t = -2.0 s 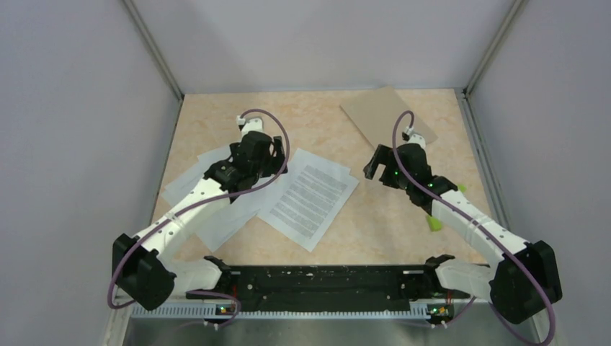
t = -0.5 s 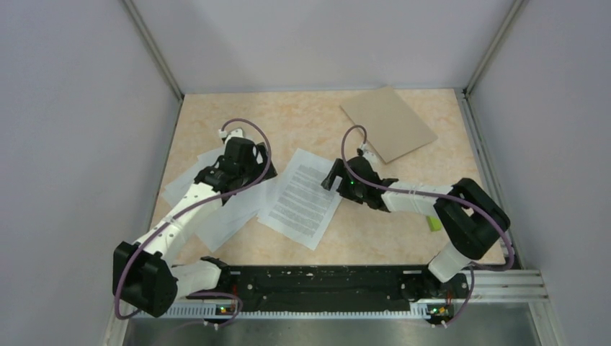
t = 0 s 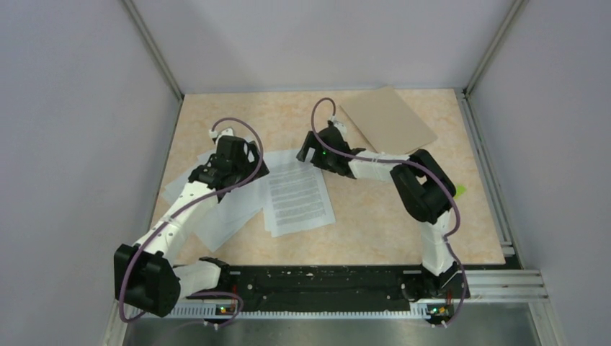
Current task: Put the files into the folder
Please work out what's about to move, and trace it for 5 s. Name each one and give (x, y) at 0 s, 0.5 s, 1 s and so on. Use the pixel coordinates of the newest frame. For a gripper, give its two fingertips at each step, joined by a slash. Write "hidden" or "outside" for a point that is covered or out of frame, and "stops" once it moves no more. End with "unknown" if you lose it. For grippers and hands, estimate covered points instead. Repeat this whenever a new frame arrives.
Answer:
printed white sheet: (299, 195) (297, 195) (288, 191) (272, 189) (254, 188) stops
printed white sheet: (293, 192) (290, 188) (285, 186) (270, 185) (252, 184) stops
robot's left gripper: (241, 180)/(265, 169) (241, 179)/(265, 168) (243, 179)/(267, 167) (241, 179)/(265, 168) (239, 179)/(263, 168) (239, 171)/(264, 159) (247, 167)/(270, 156) stops
robot's right gripper: (298, 157)/(320, 164) (307, 160)/(330, 165) (305, 190)/(327, 193) (279, 171)/(301, 176) (263, 174)/(284, 178) (309, 162)/(330, 170) (384, 143)/(395, 162) (396, 140)/(400, 161) stops

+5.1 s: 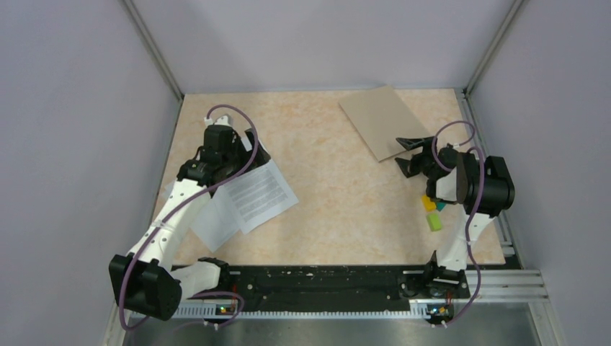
tan folder: (385, 123) (385, 123) (385, 123) (384, 122) (367, 124) (344, 141) (343, 153) (342, 156) (338, 159) (336, 176) (333, 197)
robot's left gripper: (244, 167)/(268, 156) (244, 167)/(268, 156) (245, 167)/(268, 156) (256, 163)/(275, 146) (263, 157)/(279, 138) (269, 146)/(287, 127) (273, 128)/(291, 108) (281, 130)/(293, 119) (285, 126)/(286, 126) (284, 143)/(284, 143) (271, 164)/(285, 158)
robot's right gripper: (398, 139)/(397, 157) (399, 134)/(397, 152) (399, 132)/(397, 145) (397, 140)/(397, 140) (375, 135)/(375, 135) (343, 169)/(343, 169) (328, 180)/(328, 179) (327, 180)/(328, 179) (308, 203)/(327, 184) (314, 195)/(336, 177) (324, 191)/(347, 181)

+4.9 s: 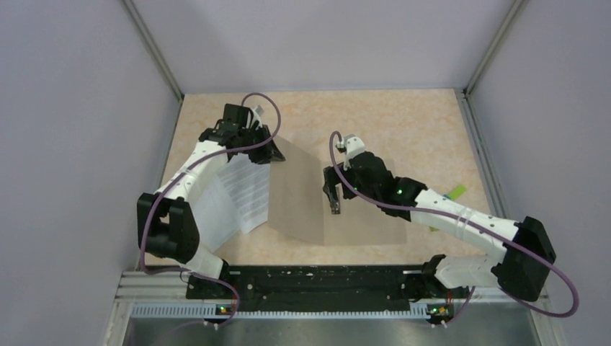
tan folder: (335, 196) (329, 201) (327, 204) (325, 206) stops
robot's left gripper: (281, 160)/(284, 158) (245, 155)/(266, 149) (260, 179)/(275, 175) (273, 199)/(286, 194) (277, 207)/(287, 202) (275, 212)/(281, 208) stops
robot's right gripper: (324, 187)/(348, 176) (324, 200)/(344, 194) (325, 204)/(339, 199) (328, 204)/(335, 201) (332, 207)/(336, 205) (334, 208)/(340, 206) stops

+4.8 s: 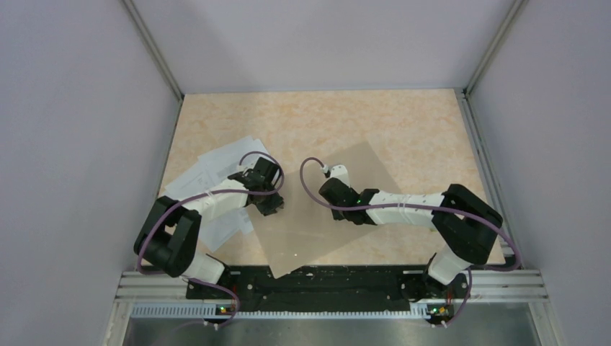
robot's left gripper: (275, 211)/(281, 207) (275, 211)/(281, 207) (275, 211)/(281, 207) (275, 211)/(281, 207) (282, 205)/(288, 203) (280, 200)/(291, 197) (271, 214)/(287, 206) (266, 221)/(284, 210) (261, 223)/(278, 212) stops
robot's right gripper: (338, 208)/(340, 208) (339, 206)/(340, 205) (338, 204)/(340, 204) (347, 206)/(349, 206) (339, 207)/(341, 206) (329, 199)/(337, 196) (333, 202)/(335, 201) (333, 206)/(336, 205) (329, 202)/(334, 201) (333, 205)/(335, 205) (334, 206)/(335, 206)

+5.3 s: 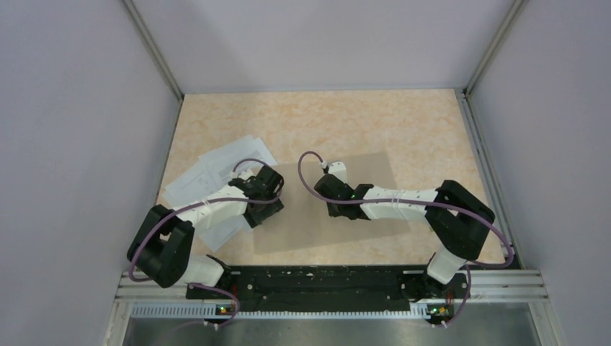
robot's left gripper: (259, 222)/(276, 211) (258, 221)/(274, 210) (257, 221)/(274, 210) (257, 221)/(274, 210) (257, 221)/(273, 209) (258, 220)/(275, 210) (261, 208)/(280, 199) (264, 191)/(284, 183) stops
robot's right gripper: (335, 206)/(336, 206) (336, 206)/(337, 206) (336, 206)/(337, 206) (337, 205)/(338, 205) (338, 205)/(339, 205) (337, 196)/(340, 195) (339, 185)/(346, 185) (332, 209)/(334, 208) (326, 189)/(327, 189) (318, 175)/(323, 175) (317, 172)/(324, 171)

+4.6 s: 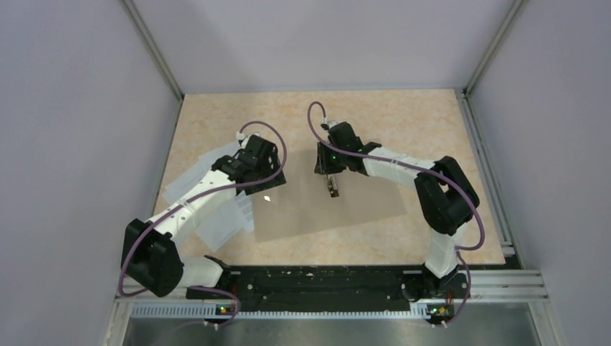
tan folder: (326, 190) (326, 190) (326, 190) (327, 190) (343, 178) (358, 161) stops
robot's left gripper: (260, 188)/(282, 181) (260, 188)/(282, 181) (263, 187)/(284, 180) (264, 186)/(285, 180) (264, 186)/(285, 180) (255, 187)/(275, 177) (225, 192)/(242, 176) (195, 211)/(208, 188) (189, 215)/(200, 191) (184, 222)/(195, 197) (186, 221)/(196, 198)
robot's right gripper: (316, 171)/(322, 170) (316, 170)/(324, 169) (328, 167)/(339, 165) (330, 181)/(338, 179) (343, 172)/(345, 172) (365, 153)/(367, 153) (364, 148)/(372, 147) (314, 150)/(333, 145) (269, 165)/(286, 159) (262, 169)/(279, 162) (261, 170)/(278, 164)

